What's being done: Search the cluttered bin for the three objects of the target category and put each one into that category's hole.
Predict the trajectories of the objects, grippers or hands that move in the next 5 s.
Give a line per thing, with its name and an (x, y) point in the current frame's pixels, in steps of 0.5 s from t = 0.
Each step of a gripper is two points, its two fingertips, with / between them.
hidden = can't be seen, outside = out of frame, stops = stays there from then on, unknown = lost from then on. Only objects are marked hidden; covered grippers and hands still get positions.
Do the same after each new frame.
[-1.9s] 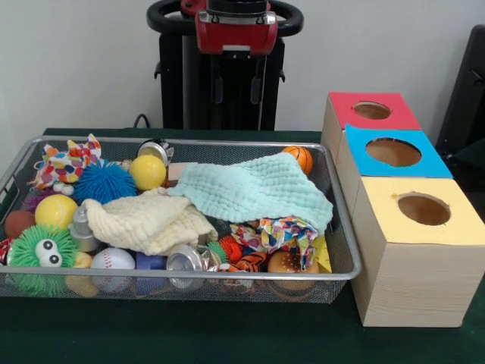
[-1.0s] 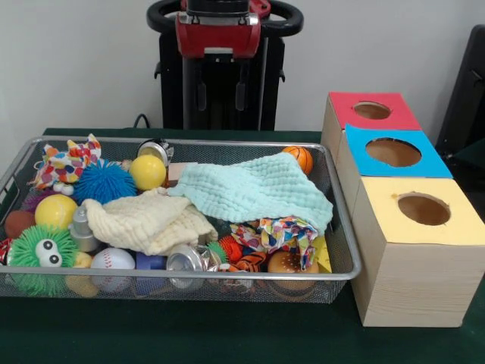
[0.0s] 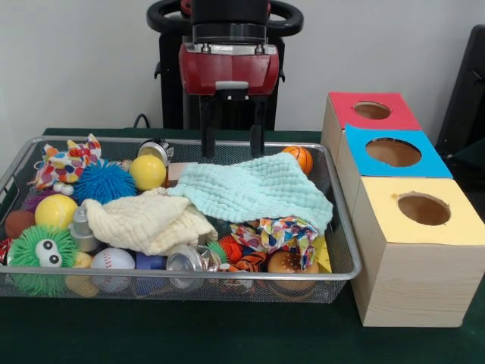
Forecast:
small plush tiger: (242, 271) (242, 271) (242, 271) (242, 271) (242, 271) (242, 271) (242, 271) (242, 272) (240, 273) (235, 273) (229, 275)
crushed silver can: (192, 266) (192, 266) (192, 266) (192, 266) (192, 266) (192, 266) (191, 266) (191, 266) (189, 264) (182, 259) (179, 256)
gripper: (247, 156)/(210, 158) (242, 181)/(203, 183) (247, 204)/(211, 207) (251, 220)/(218, 224) (240, 233)/(207, 237) (239, 250)/(208, 253) (247, 258)/(217, 262) (258, 262)/(228, 267) (258, 264)/(229, 267) (249, 268)/(221, 269) (243, 271)/(215, 273)

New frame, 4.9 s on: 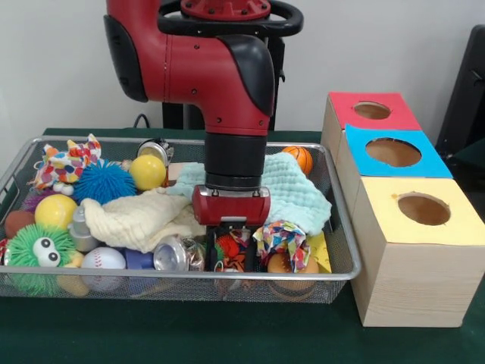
small plush tiger: (230, 275) (221, 276) (219, 274) (212, 255) (204, 220) (202, 187) (214, 159) (241, 139) (268, 115) (274, 89) (274, 72)
multicolored spiky caterpillar toy: (235, 251) (236, 254) (236, 255) (236, 254) (233, 250) (231, 247) (232, 242) (232, 234) (230, 222) (231, 204) (229, 215)
crushed silver can: (179, 256) (180, 256) (179, 255) (170, 257) (178, 261) (183, 263) (194, 267) (201, 270) stops
crumpled polka-dot paper: (273, 241) (274, 240) (274, 240) (274, 240) (274, 239) (274, 238) (277, 236) (281, 234) (284, 232) (281, 228) (275, 236)
gripper: (245, 271)/(216, 272) (220, 273)/(220, 273) (218, 274)/(218, 274) (209, 244)/(209, 244) (198, 204)/(198, 204) (195, 172)/(195, 172) (207, 143)/(207, 143) (235, 123)/(235, 123) (263, 99)/(263, 99) (269, 73)/(269, 73) (259, 52)/(259, 52)

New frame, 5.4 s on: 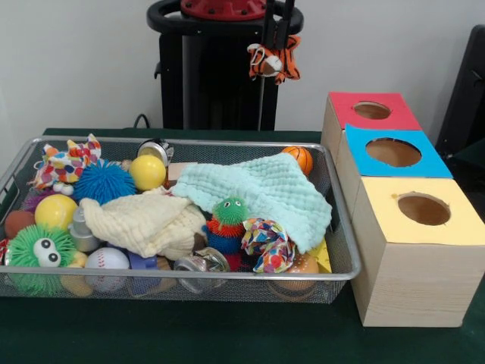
small plush tiger: (274, 60) (309, 59) (332, 59) (342, 68) (347, 84) (355, 85) (364, 85) (358, 97) (352, 111) (363, 106) (370, 103)
gripper: (272, 44)/(272, 44) (308, 43)/(308, 43) (332, 42)/(332, 42) (340, 53)/(340, 53) (344, 71)/(344, 71) (352, 73)/(352, 73) (362, 71)/(362, 71) (352, 87)/(352, 87) (347, 98)/(347, 98) (360, 93)/(360, 93) (368, 89)/(368, 89)

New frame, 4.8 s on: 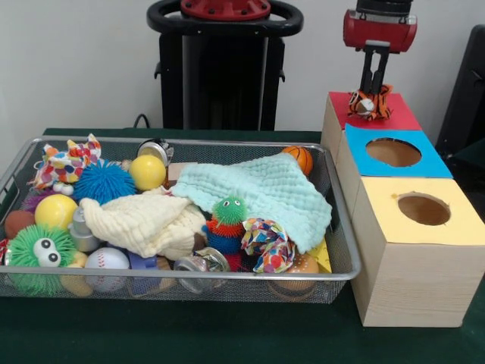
small plush tiger: (370, 104) (370, 102) (368, 102) (368, 102) (374, 102) (379, 99) (379, 91) (375, 89) (368, 94) (358, 102) (368, 115)
gripper: (367, 90)/(367, 90) (367, 88)/(367, 88) (365, 88)/(365, 88) (365, 88)/(365, 88) (370, 87)/(370, 87) (380, 85)/(380, 85) (374, 77)/(374, 77) (368, 76)/(368, 76) (361, 82)/(361, 82) (355, 89)/(355, 89) (365, 98)/(365, 98)

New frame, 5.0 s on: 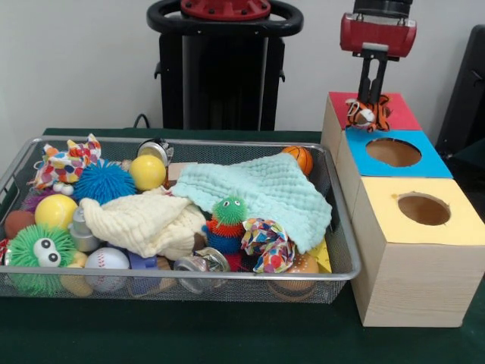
small plush tiger: (368, 115) (385, 114) (384, 110) (374, 108) (361, 108) (357, 106) (354, 100) (360, 103) (364, 104) stops
gripper: (366, 98)/(366, 98) (383, 99)/(383, 99) (384, 96)/(384, 96) (362, 93)/(362, 93) (351, 95)/(351, 95) (349, 94)/(349, 94) (346, 88)/(346, 88) (353, 89)/(353, 89) (360, 90)/(360, 90) (361, 91)/(361, 91) (371, 92)/(360, 91)

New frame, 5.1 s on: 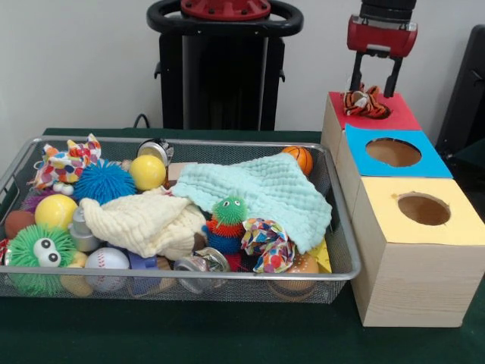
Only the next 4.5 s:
gripper: (380, 93)/(358, 90) (389, 93)/(364, 91) (392, 82)/(366, 79) (395, 55)/(369, 52) (384, 49)/(358, 45) (380, 50)/(363, 48) (371, 49)/(371, 49) (365, 56)/(365, 56) (342, 74)/(342, 74) (335, 87)/(335, 87)

